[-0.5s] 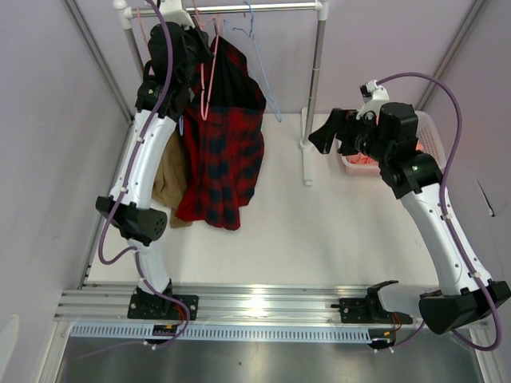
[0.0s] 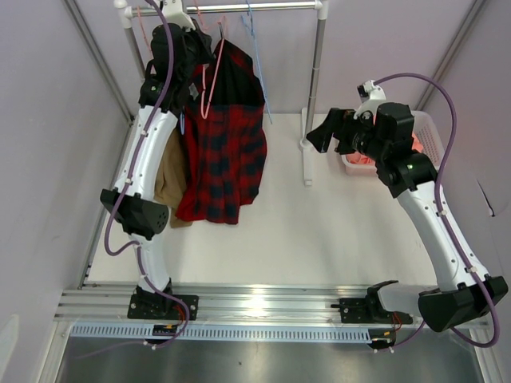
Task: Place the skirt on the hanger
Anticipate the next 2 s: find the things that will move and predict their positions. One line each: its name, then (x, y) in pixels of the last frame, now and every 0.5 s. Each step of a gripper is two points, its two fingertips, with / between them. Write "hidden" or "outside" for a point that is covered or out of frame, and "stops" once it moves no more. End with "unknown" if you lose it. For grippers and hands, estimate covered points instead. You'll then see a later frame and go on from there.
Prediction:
pink hanger: (211, 61) (213, 63) (217, 67) stops
robot's left gripper: (208, 38)/(208, 38) (211, 44)/(211, 44) (213, 57)/(222, 55) (188, 46)/(212, 43) (185, 140)/(205, 148)
robot's right gripper: (309, 135)/(334, 133) (309, 138)/(334, 137) (310, 138)/(335, 137) (315, 143)/(340, 143) (328, 161)/(355, 165)

